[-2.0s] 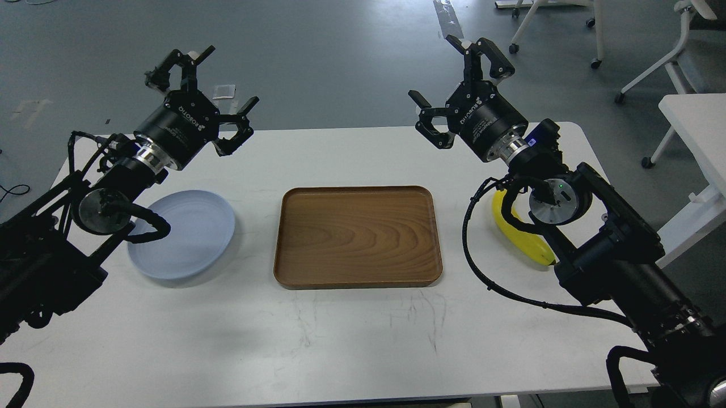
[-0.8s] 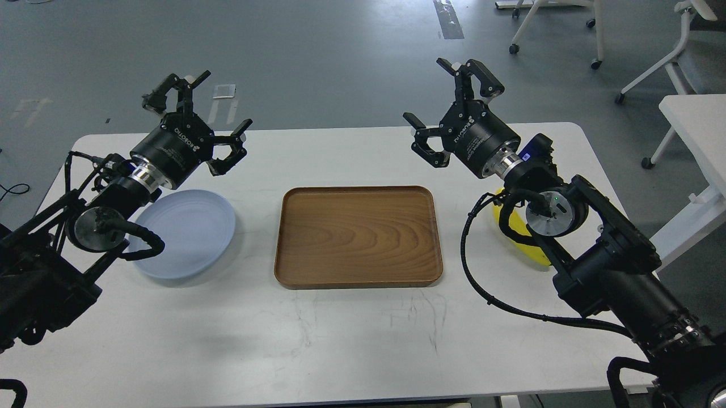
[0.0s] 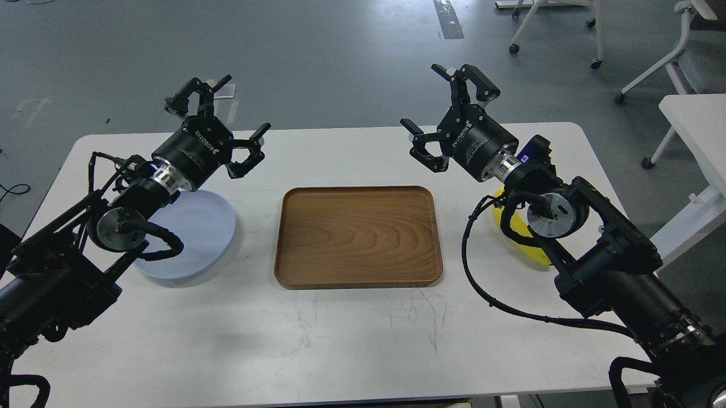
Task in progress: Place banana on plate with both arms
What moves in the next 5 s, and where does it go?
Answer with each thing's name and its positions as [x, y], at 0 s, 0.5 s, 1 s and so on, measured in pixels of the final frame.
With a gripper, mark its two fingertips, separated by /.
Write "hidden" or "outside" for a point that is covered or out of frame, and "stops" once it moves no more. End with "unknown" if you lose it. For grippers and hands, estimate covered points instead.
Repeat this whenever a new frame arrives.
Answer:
robot's left gripper: [225, 75]/[264, 118] [204, 70]/[245, 112] [197, 60]/[214, 107] [197, 64]/[195, 97] [188, 112]/[166, 129] [177, 156]/[144, 162] [157, 187]/[120, 189] [158, 203]/[120, 206] [153, 222]/[114, 227] [148, 234]/[122, 237] [130, 234]/[130, 234]
robot's right gripper: [435, 67]/[405, 117] [437, 69]/[406, 118] [464, 67]/[432, 116] [495, 54]/[460, 102] [494, 54]/[458, 102] [491, 57]/[456, 104] [495, 57]/[460, 104] [498, 55]/[463, 102] [497, 57]/[463, 104] [498, 60]/[464, 107] [498, 63]/[464, 109]

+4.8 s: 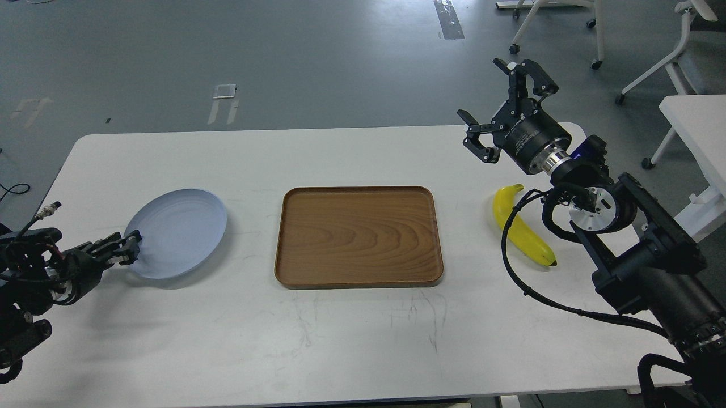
light blue plate: [175, 233] [196, 221] [216, 209] [277, 206] [334, 214] [357, 225] [364, 228] stops
robot's left gripper: [131, 235]/[130, 235] [131, 229]/[131, 229] [155, 208]/[155, 208] [228, 174]/[228, 174] [300, 186]/[300, 186] [323, 198]/[323, 198] [330, 203]/[330, 203] [344, 194]/[313, 193] [291, 52]/[284, 91] [245, 24]/[268, 76] [238, 57]/[261, 105]
robot's right gripper: [497, 62]/[463, 108] [499, 63]/[464, 109] [501, 60]/[466, 106] [505, 56]/[469, 103] [514, 53]/[478, 100] [514, 52]/[479, 99] [519, 50]/[482, 97] [520, 51]/[483, 98] [540, 35]/[506, 85] [520, 128]/[549, 147] [504, 189]/[540, 187]

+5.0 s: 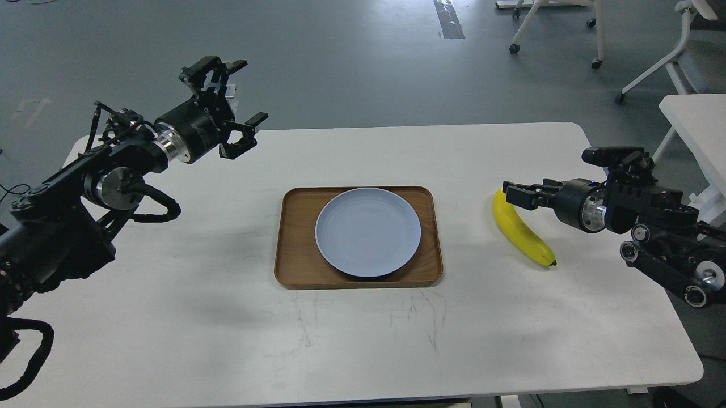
yellow banana: [521, 228] [521, 228] [508, 215] [418, 207] [386, 213] [381, 222] stops
robot's left gripper: [238, 57]/[261, 105] [231, 55]/[254, 104] [230, 56]/[254, 104] [222, 53]/[247, 101] [206, 52]/[232, 100] [203, 52]/[229, 100] [190, 50]/[217, 98] [190, 51]/[217, 99] [189, 51]/[217, 99] [180, 39]/[211, 88] [184, 39]/[218, 89]
robot's right gripper: [503, 190]/[539, 188] [492, 215]/[520, 212] [492, 206]/[497, 205] [391, 183]/[396, 180] [369, 218]/[375, 213] [368, 226]/[376, 219] [351, 231]/[359, 224] [358, 222]/[367, 214] [350, 227]/[379, 202] [376, 34]/[398, 70] [441, 26]/[418, 79]

